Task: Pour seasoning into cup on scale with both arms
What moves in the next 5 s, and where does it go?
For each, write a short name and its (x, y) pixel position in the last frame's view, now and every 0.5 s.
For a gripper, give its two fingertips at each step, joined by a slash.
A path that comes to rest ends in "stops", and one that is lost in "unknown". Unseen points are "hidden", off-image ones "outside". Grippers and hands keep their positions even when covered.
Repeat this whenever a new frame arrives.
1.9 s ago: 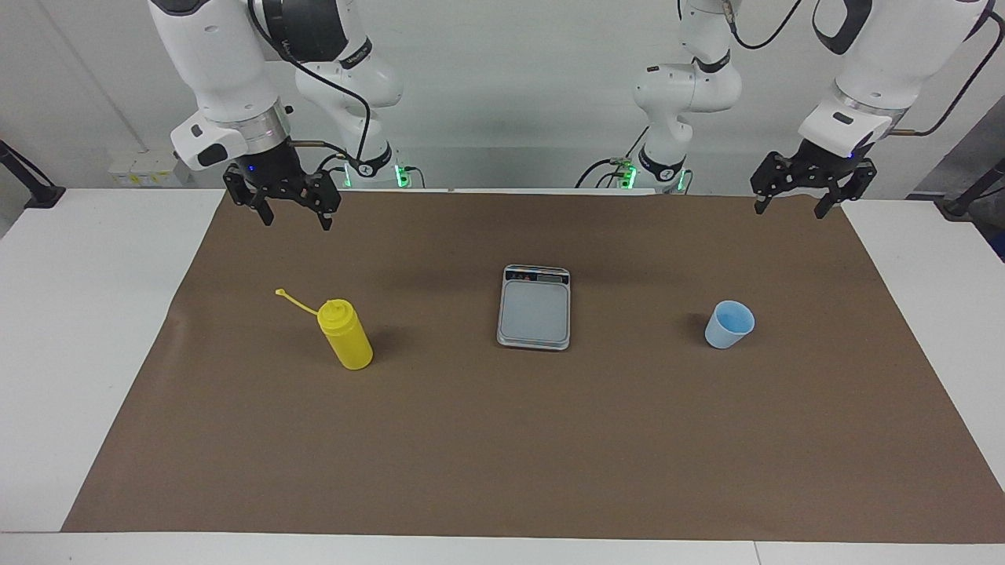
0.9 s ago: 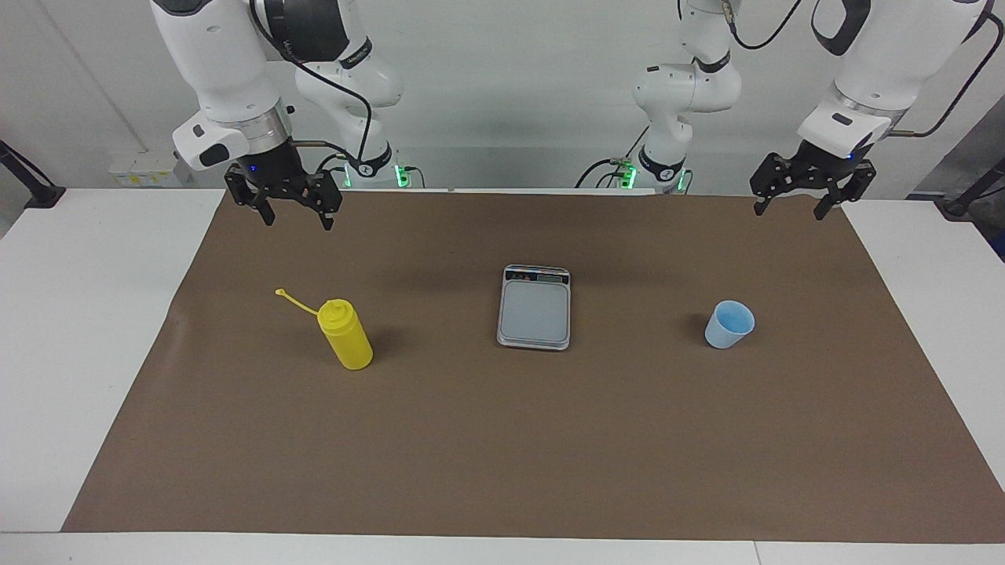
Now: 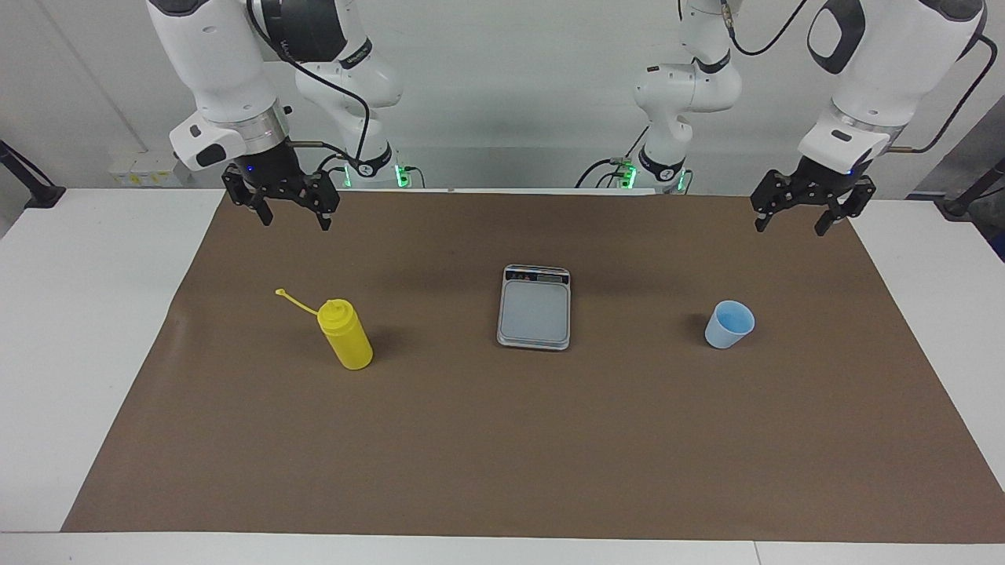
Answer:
blue plastic cup: (729, 323) (729, 323) (729, 323) (729, 323) (729, 322) (741, 322) (707, 310) (631, 296) (576, 292) (548, 298) (532, 301)
robot's left gripper: (764, 226)/(820, 229) (763, 283)/(813, 283) (744, 311)/(788, 308) (737, 319)/(776, 312) (733, 326)/(749, 323) (753, 327)/(755, 327) (725, 318)/(727, 317) (650, 306)/(652, 306) (576, 294)/(577, 294) (552, 308)/(554, 308) (546, 308)/(547, 308)
robot's right gripper: (270, 221)/(324, 226) (270, 221)/(324, 226) (270, 221)/(324, 226) (270, 221)/(324, 226) (270, 221)/(324, 226) (270, 221)/(324, 226) (270, 221)/(324, 226) (270, 222)/(324, 227) (257, 235)/(313, 234) (239, 253)/(290, 238) (238, 281)/(281, 252)

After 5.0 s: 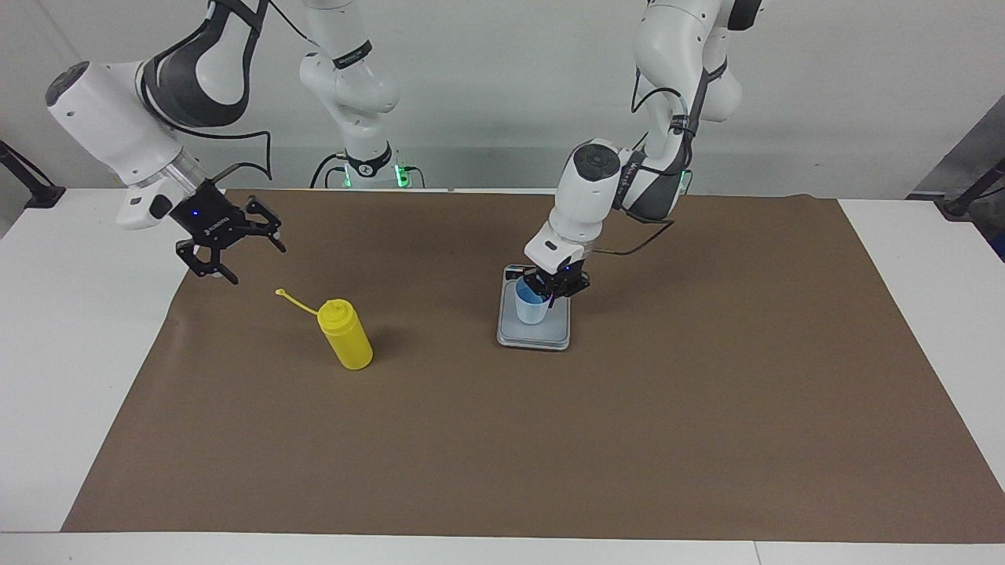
yellow squeeze bottle: (344, 334) (344, 334) (344, 334) (344, 334) (344, 334) (349, 333) (350, 334) (364, 339) (403, 337) (425, 327) (444, 317)
robot's left gripper: (546, 308)/(547, 308) (546, 309)/(554, 310) (555, 307)/(599, 307) (649, 279)/(701, 283) (744, 268)/(798, 272) (780, 262)/(836, 267) (785, 224)/(844, 230) (769, 215)/(827, 219) (760, 214)/(817, 218) (762, 207)/(818, 211) (756, 206)/(812, 210)
robot's right gripper: (238, 280)/(282, 252) (248, 309)/(283, 273) (265, 320)/(296, 282) (289, 329)/(316, 291) (320, 349)/(343, 311) (341, 355)/(364, 316) (350, 359)/(374, 320) (367, 365)/(383, 341) (407, 360)/(422, 339) (441, 348)/(453, 328) (440, 337)/(445, 318)

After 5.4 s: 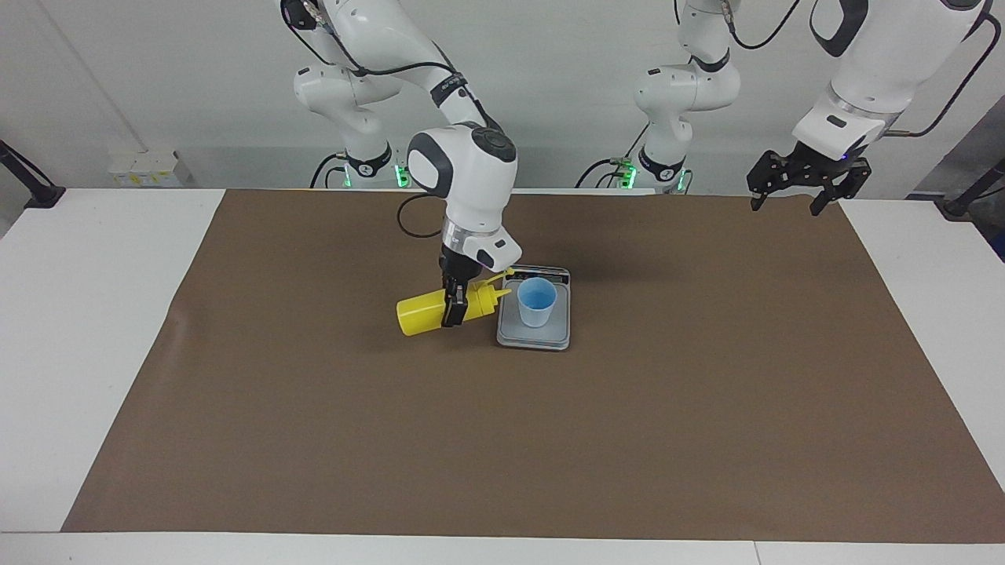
yellow squeeze bottle: (448, 308) (457, 308) (463, 305) (468, 297) (475, 291) (477, 289) (477, 289) (453, 291) (427, 296) (405, 306) (381, 323)
robot's right gripper: (445, 328)/(444, 310) (455, 328)/(451, 312) (467, 324)/(458, 310) (467, 316)/(457, 303) (476, 310)/(463, 300) (481, 307)/(467, 298) (480, 308)/(468, 299) (450, 312)/(449, 300) (420, 314)/(430, 298) (398, 327)/(411, 307) (381, 350)/(395, 329)

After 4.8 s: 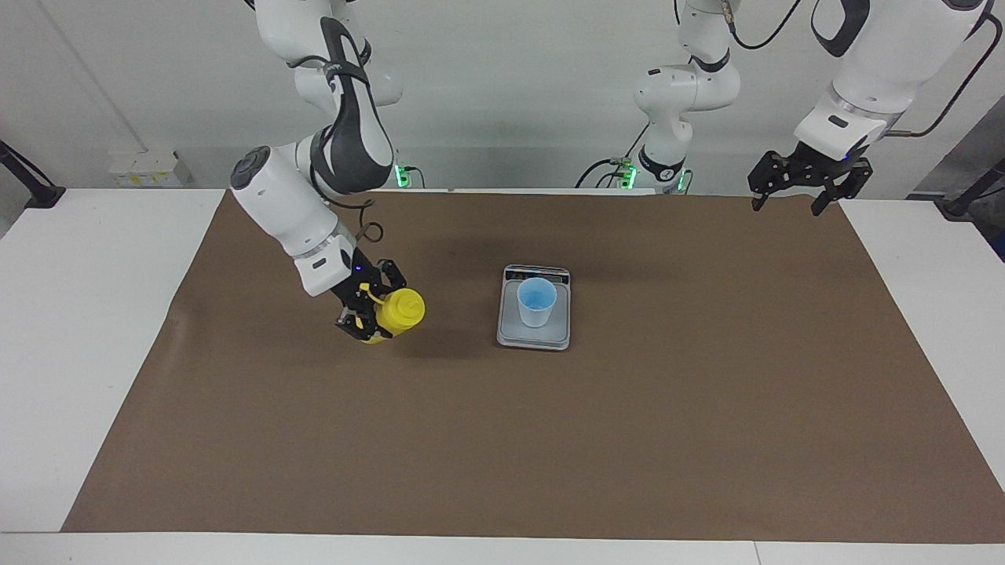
yellow squeeze bottle: (393, 314) (366, 333) (363, 341) stops
robot's right gripper: (389, 338)/(403, 317) (369, 358)/(384, 337) (368, 364)/(383, 343) (352, 369)/(380, 331) (332, 361)/(360, 323) (284, 341)/(311, 306) (268, 316)/(298, 280) (263, 292)/(306, 258) (275, 258)/(333, 239) (308, 226)/(365, 229) (297, 228)/(350, 232)

